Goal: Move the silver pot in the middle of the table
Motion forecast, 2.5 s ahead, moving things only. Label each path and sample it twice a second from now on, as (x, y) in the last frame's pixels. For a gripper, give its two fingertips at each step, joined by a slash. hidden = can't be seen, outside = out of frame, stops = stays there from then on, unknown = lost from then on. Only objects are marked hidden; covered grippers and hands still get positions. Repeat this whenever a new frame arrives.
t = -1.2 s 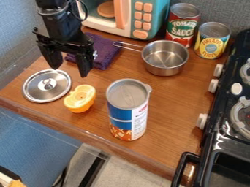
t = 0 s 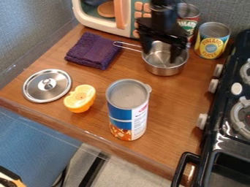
silver pot: (163, 57) (164, 57) (165, 57) (165, 57) (154, 61) (133, 75)
black robot gripper: (146, 54)/(173, 63) (158, 57)/(177, 64) (170, 60)/(182, 66) (181, 63)/(187, 68) (174, 70)/(179, 74) (154, 86)/(159, 90)

